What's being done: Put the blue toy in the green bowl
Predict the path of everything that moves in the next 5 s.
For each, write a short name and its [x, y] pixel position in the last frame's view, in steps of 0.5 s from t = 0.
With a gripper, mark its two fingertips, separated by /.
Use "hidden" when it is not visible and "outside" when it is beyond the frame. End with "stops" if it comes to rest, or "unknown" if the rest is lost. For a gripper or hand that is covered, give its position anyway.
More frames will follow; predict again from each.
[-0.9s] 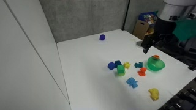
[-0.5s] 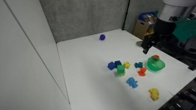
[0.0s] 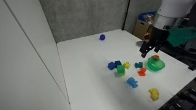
blue elephant toy: [132, 82] [132, 82] [132, 82] [132, 82] [132, 82] [132, 82] [134, 78] [142, 69] [153, 62] [162, 57] [166, 55]
gripper: [156, 52]/[144, 57] [151, 63]/[141, 67] [145, 70]/[136, 74] [142, 75]/[134, 79] [138, 78]/[130, 82] [136, 81]/[129, 84] [134, 77]/[130, 79] [142, 67]/[138, 68] [158, 60]/[153, 61] [170, 55]/[165, 55] [169, 53]/[164, 54]

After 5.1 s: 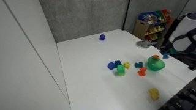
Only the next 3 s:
blue elephant toy: [165, 55] [163, 56] [150, 68] [151, 66] stops
gripper: [167, 54]/[162, 54] [166, 55]/[160, 55] [167, 52]/[156, 53] [165, 50]/[154, 52] [167, 50]/[155, 52] [178, 52]/[164, 55] [185, 49]/[175, 54]

